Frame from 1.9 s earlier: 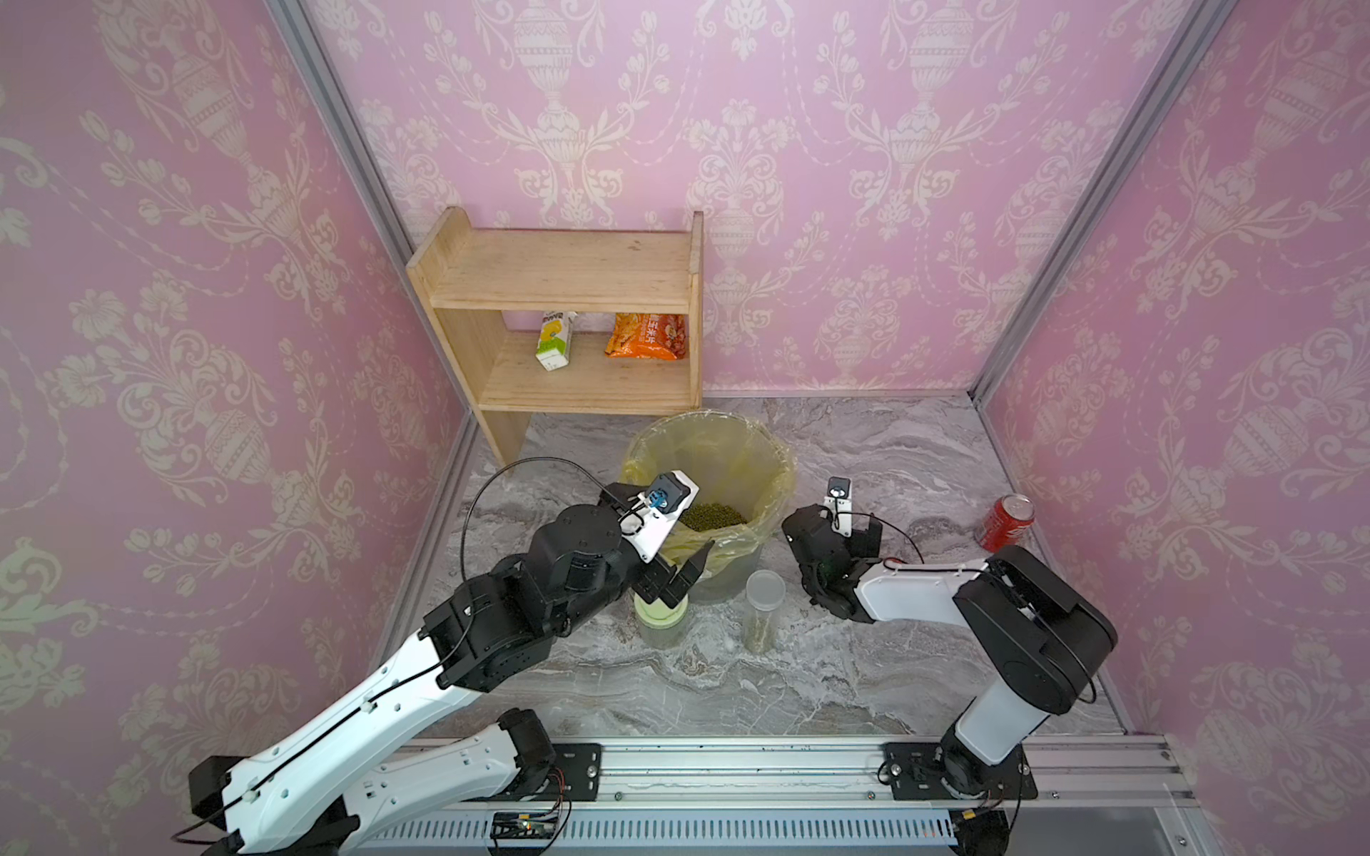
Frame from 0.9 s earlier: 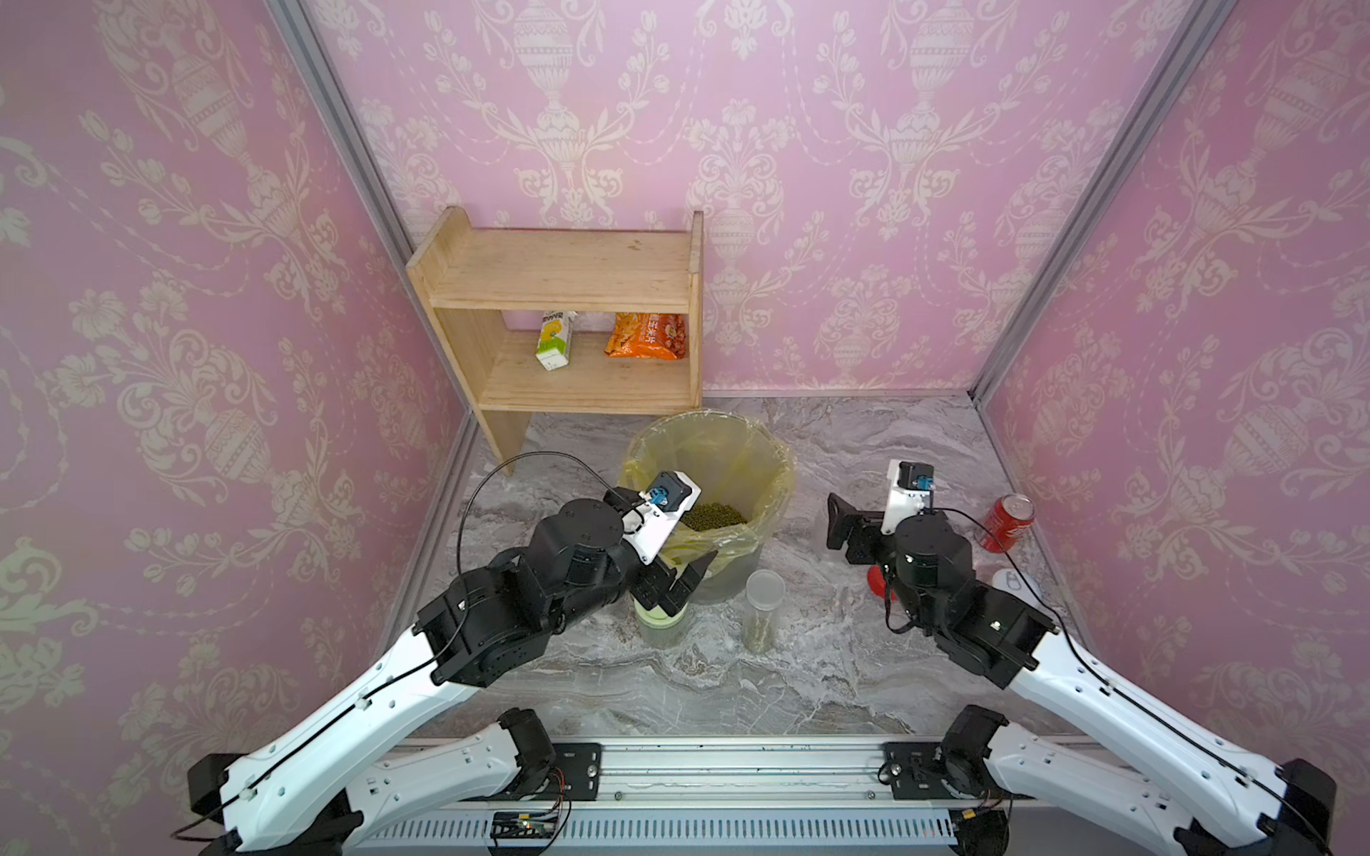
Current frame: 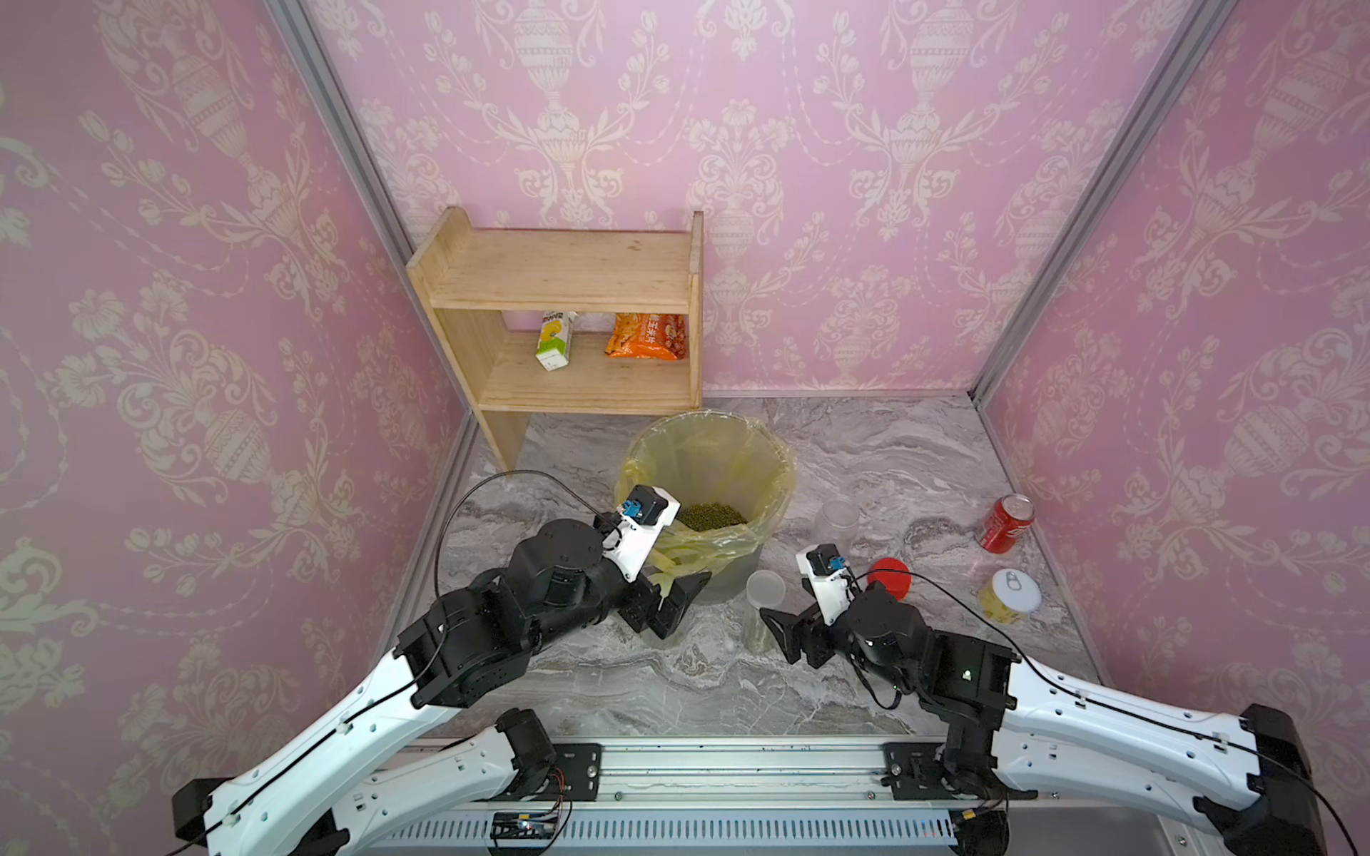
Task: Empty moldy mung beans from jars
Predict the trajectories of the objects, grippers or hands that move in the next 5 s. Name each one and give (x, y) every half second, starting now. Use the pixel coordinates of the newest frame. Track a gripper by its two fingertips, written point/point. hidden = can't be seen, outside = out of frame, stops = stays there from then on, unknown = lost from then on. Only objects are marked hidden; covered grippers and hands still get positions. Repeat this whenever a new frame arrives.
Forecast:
clear plastic jar: (762, 610) (762, 610) (762, 608) (761, 604) (770, 592) (796, 568) (808, 531) (783, 472) (766, 453) (757, 445) (750, 437)
robot's left gripper: (657, 528)/(709, 575) (653, 532)/(705, 579) (650, 533)/(702, 580) (647, 533)/(699, 581) (646, 533)/(697, 581) (652, 526)/(703, 578) (693, 498)/(737, 564) (701, 477)/(748, 545) (702, 451)/(746, 507) (711, 437)/(754, 492) (716, 427)/(751, 469)
robot's right gripper: (761, 611)/(801, 583) (747, 602)/(788, 575) (741, 599)/(780, 575) (740, 594)/(774, 576) (747, 590)/(773, 576) (793, 564)/(819, 553) (796, 503)/(823, 497) (778, 442)/(803, 447) (775, 411)/(792, 421) (771, 403)/(781, 418) (766, 401)/(772, 417)

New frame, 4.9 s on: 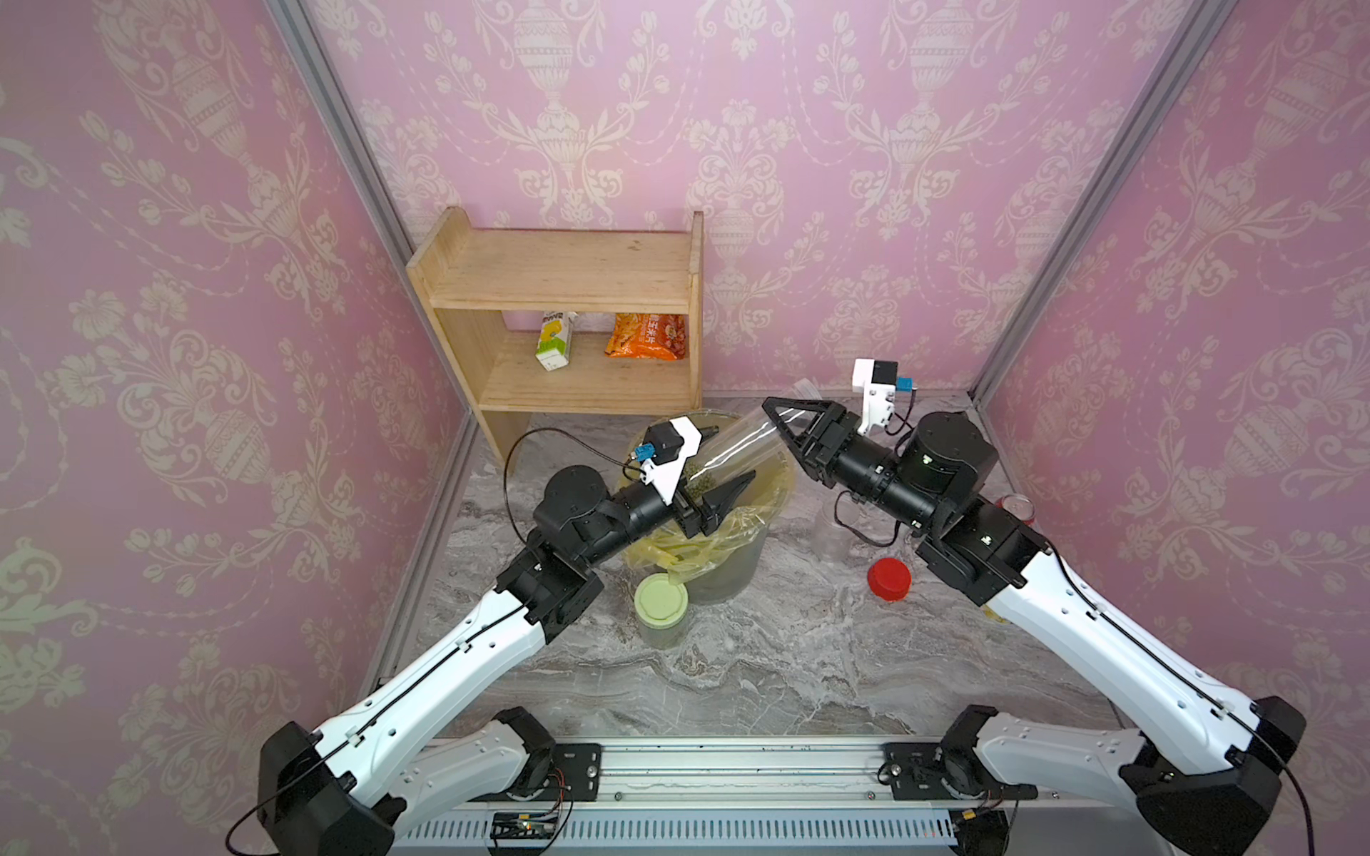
clear plastic jar: (751, 439) (747, 432) (743, 430) (731, 430) (723, 432) (718, 435) (713, 439) (722, 446) stops
robot's left gripper: (717, 430)/(752, 472) (713, 418)/(752, 463) (720, 424)/(746, 454) (705, 429)/(732, 458) (698, 432)/(725, 460) (685, 434)/(713, 461) (684, 440)/(712, 468) (692, 446)/(718, 475) stops
robot's right gripper: (766, 402)/(773, 418) (763, 393)/(768, 410) (758, 389)/(762, 407) (742, 392)/(748, 409) (729, 400)/(741, 425) (744, 412)/(761, 439) (786, 405)/(803, 436) (767, 393)/(780, 427) (768, 395)/(777, 420) stops

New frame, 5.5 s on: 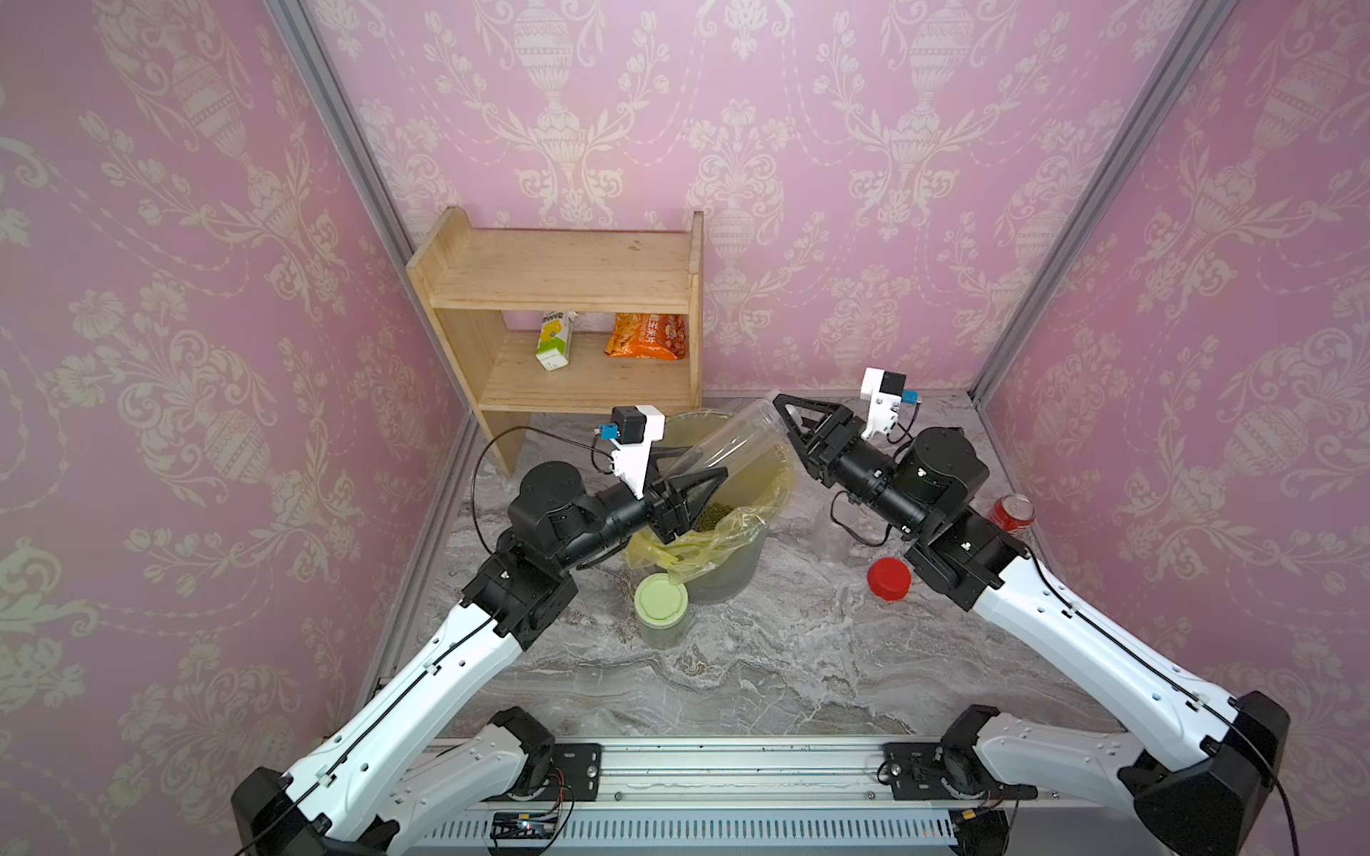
clear plastic jar: (726, 447) (720, 444) (714, 446) (699, 459) (687, 467) (687, 476) stops
red lid: (888, 578) (888, 578) (888, 578) (888, 578) (888, 578) (887, 576) (880, 573) (876, 570) (869, 554) stops
robot's left gripper: (701, 451)/(724, 470) (695, 449)/(716, 468) (689, 445)/(709, 460) (671, 464)/(692, 483) (662, 473)/(684, 494) (663, 482)/(685, 502) (664, 484)/(687, 502) (666, 484)/(688, 502) (665, 483)/(687, 501) (658, 491)/(681, 508) (637, 481)/(666, 496)
robot's right gripper: (777, 399)/(782, 415) (775, 396)/(778, 410) (780, 401)/(785, 411) (877, 494)/(899, 502) (898, 556)/(929, 571) (891, 570)/(919, 588) (872, 561)/(898, 578) (867, 577)/(895, 592) (851, 587)/(881, 599) (846, 570)/(899, 594) (869, 580)/(925, 604)

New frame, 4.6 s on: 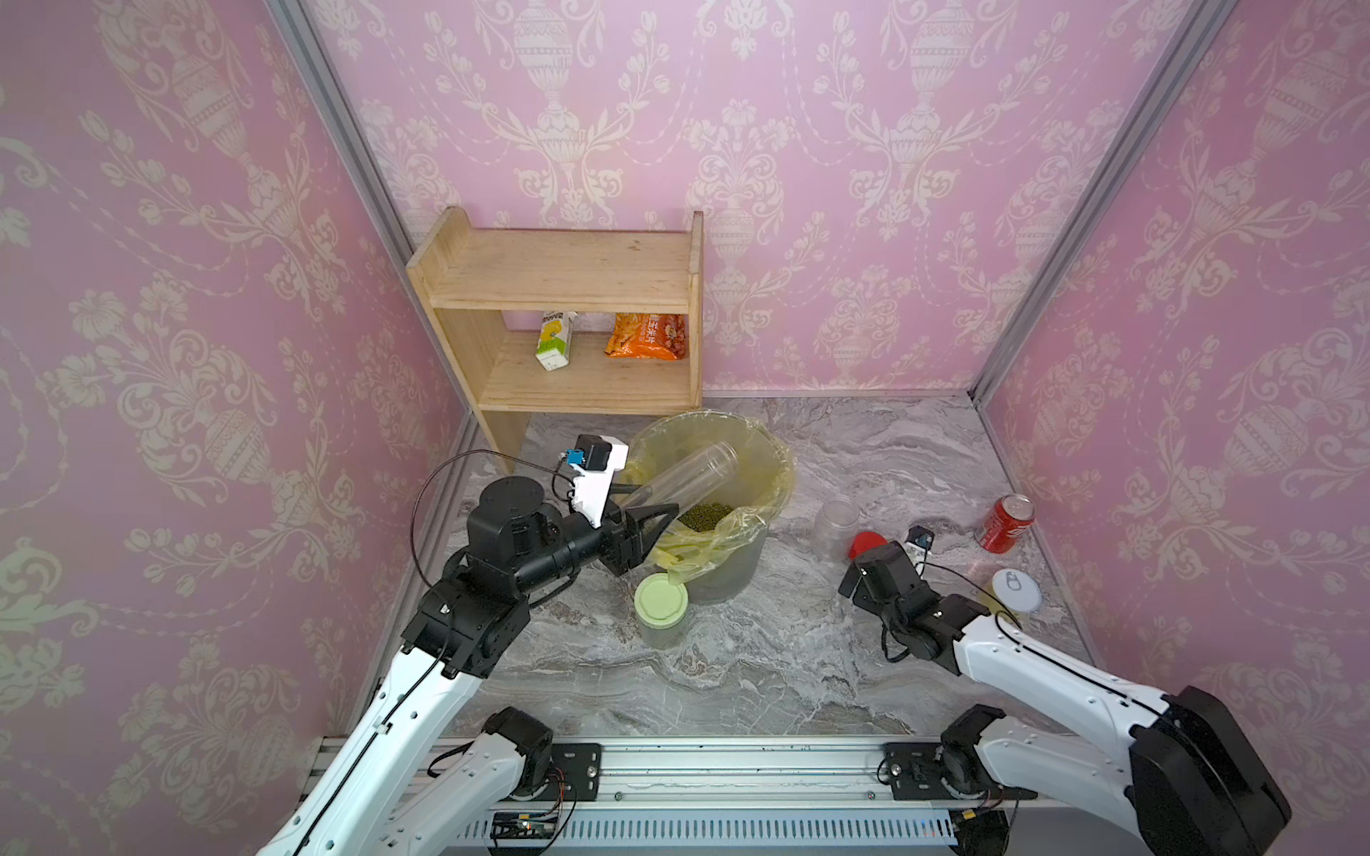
clear plastic jar: (677, 486) (680, 479) (683, 470) (684, 455) (689, 443) (700, 432) (698, 449) (691, 477) (679, 488) (679, 479) (681, 456)
robot's left gripper: (652, 490)/(677, 508) (636, 479)/(666, 493) (657, 463)/(687, 483) (655, 447)/(685, 470) (675, 434)/(706, 455) (674, 426)/(706, 446) (676, 446)/(708, 466) (671, 471)/(701, 491) (654, 480)/(685, 500) (654, 474)/(686, 494) (652, 460)/(686, 478)
robot's right gripper: (852, 568)/(905, 593) (870, 582)/(926, 606) (867, 580)/(923, 603) (864, 582)/(920, 602) (858, 580)/(913, 600) (858, 580)/(913, 599) (857, 577)/(912, 596) (857, 570)/(911, 589) (848, 567)/(901, 585) (838, 568)/(889, 585) (824, 537)/(856, 546)

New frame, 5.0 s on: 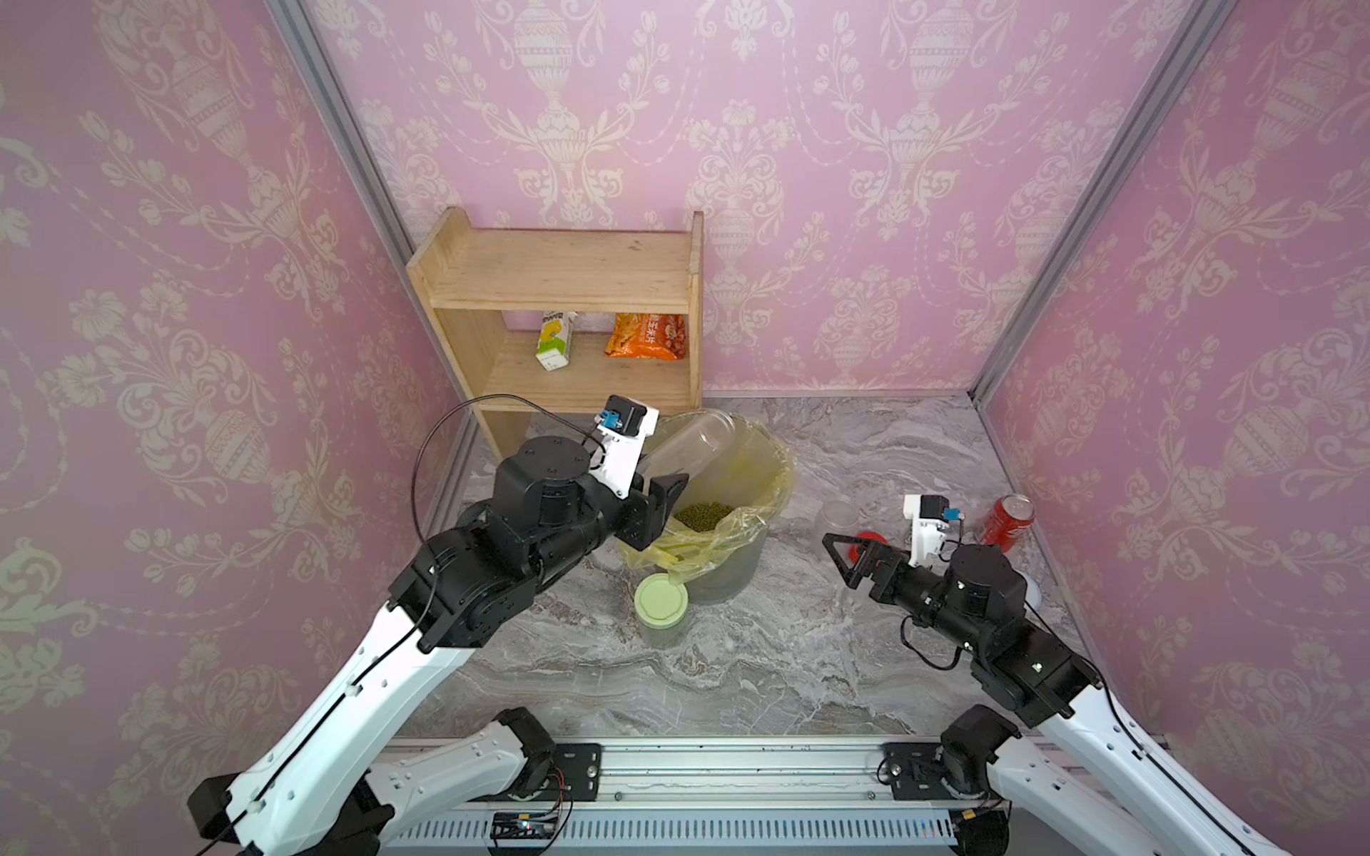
clear plastic jar: (681, 456) (750, 442) (800, 450) (818, 452) (828, 459) (833, 482) (834, 528) (833, 548) (831, 551) (830, 556) (853, 553)
robot's left gripper: (652, 461)/(686, 478) (726, 440)/(756, 458) (776, 460)/(805, 483) (789, 453)/(818, 479) (783, 459)/(824, 493) (758, 452)/(814, 497) (700, 450)/(761, 495) (705, 459)/(765, 501) (764, 465)/(816, 504) (765, 482)/(816, 519) (774, 521)/(810, 567)
robot's right gripper: (824, 537)/(856, 546) (823, 476)/(827, 480) (819, 428)/(821, 438) (826, 403)/(822, 418) (815, 415)/(820, 433) (834, 431)/(851, 443) (817, 506)/(845, 498) (817, 522)/(845, 514) (804, 534)/(830, 518) (806, 536)/(832, 520) (841, 510)/(866, 502)

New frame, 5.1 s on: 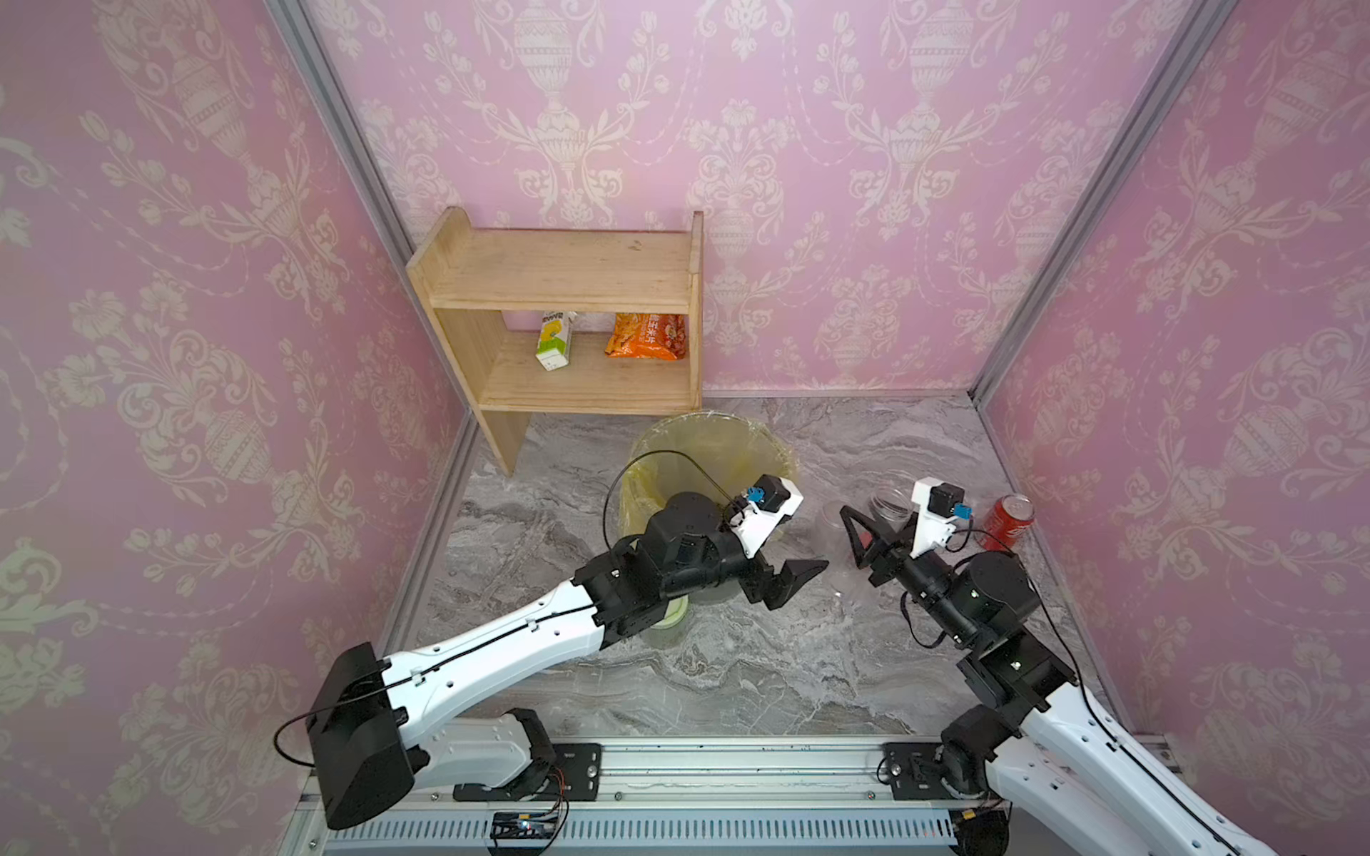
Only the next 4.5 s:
clear plastic jar: (858, 552) (872, 546) (885, 541) (899, 535) (908, 529) (887, 513) (869, 505) (866, 510) (864, 513) (854, 530)
robot's left gripper: (792, 518)/(825, 565) (828, 505)/(857, 558) (849, 535)/(874, 591) (870, 541)/(894, 595) (881, 550)/(896, 582) (858, 525)/(875, 553) (841, 519)/(858, 547) (835, 528)/(851, 556) (831, 528)/(848, 556) (817, 521)/(849, 575)
robot's right gripper: (843, 508)/(867, 499) (863, 510)/(886, 503) (883, 508)/(906, 503) (888, 503)/(909, 500) (892, 495)/(912, 496) (881, 489)/(907, 495) (879, 484)/(906, 491) (882, 475)/(907, 484) (876, 474)/(898, 482) (867, 484)/(889, 488)

